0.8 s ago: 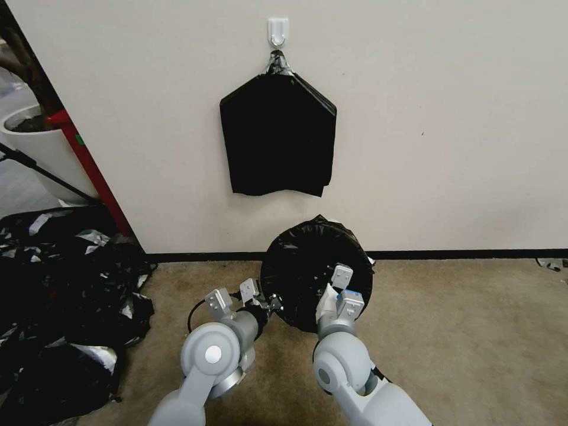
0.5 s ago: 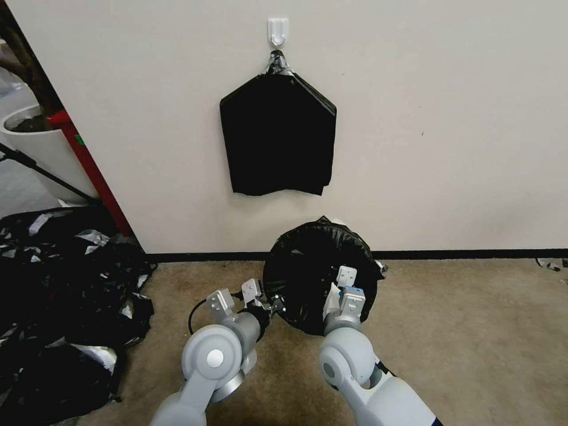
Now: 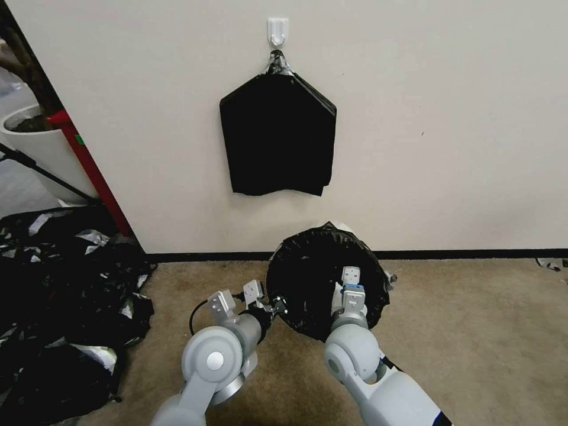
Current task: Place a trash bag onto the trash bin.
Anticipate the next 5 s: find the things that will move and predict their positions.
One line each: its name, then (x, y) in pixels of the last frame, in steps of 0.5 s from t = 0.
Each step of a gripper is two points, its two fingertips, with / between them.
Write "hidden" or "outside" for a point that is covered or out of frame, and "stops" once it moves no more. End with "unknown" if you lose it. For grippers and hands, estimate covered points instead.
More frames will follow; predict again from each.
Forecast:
black trash bag: (328, 281) (325, 280) (332, 284) (337, 288) (327, 284) (301, 277) (285, 304) (281, 311) (280, 311) (276, 298) (276, 296)
white round trash bin: (328, 279) (325, 278) (332, 281) (337, 283) (327, 282) (301, 277) (284, 304) (279, 311) (277, 311) (274, 305) (274, 304)
robot's left gripper: (290, 296)/(290, 296) (290, 297)/(290, 297) (293, 298)/(294, 298) (296, 299)/(296, 299) (290, 298)/(290, 298) (269, 298)/(269, 298) (262, 345)/(262, 345) (263, 357)/(263, 357) (264, 358)/(267, 352) (246, 359)/(262, 330) (199, 295)/(233, 276)
robot's right gripper: (344, 264)/(344, 264) (331, 266)/(331, 266) (329, 282)/(329, 282) (342, 281)/(341, 281) (333, 272)/(325, 273) (350, 237)/(317, 249) (358, 242)/(311, 257) (359, 250)/(314, 264) (359, 251)/(314, 265) (362, 251)/(317, 259) (403, 246)/(359, 240)

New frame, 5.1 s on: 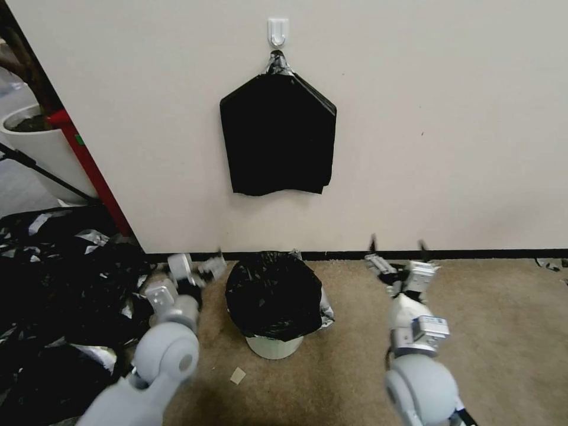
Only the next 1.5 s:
robot's left gripper: (184, 258)/(220, 247) (184, 221)/(221, 219) stops

